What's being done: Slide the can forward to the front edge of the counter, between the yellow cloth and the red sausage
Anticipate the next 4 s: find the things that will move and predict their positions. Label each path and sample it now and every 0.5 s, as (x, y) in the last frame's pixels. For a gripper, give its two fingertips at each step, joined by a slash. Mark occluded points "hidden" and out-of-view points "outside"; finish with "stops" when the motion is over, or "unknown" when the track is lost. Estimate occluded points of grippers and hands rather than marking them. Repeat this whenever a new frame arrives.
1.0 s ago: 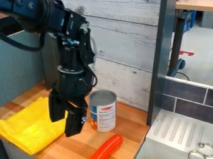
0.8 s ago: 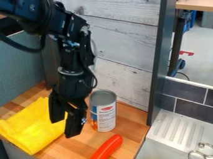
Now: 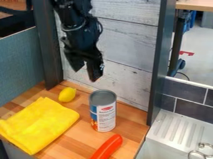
blue and white tin can: (103, 111) (103, 111) (103, 111) (103, 111) (98, 114) (86, 121) (73, 132) (66, 137) (63, 138)
black robot gripper: (78, 70)/(94, 81) (90, 71)/(105, 78) (96, 82)/(112, 87) (102, 91)/(119, 95) (98, 96)/(116, 100) (86, 104)/(103, 109) (75, 111)/(92, 118) (69, 114)/(85, 121) (65, 97)/(82, 104)

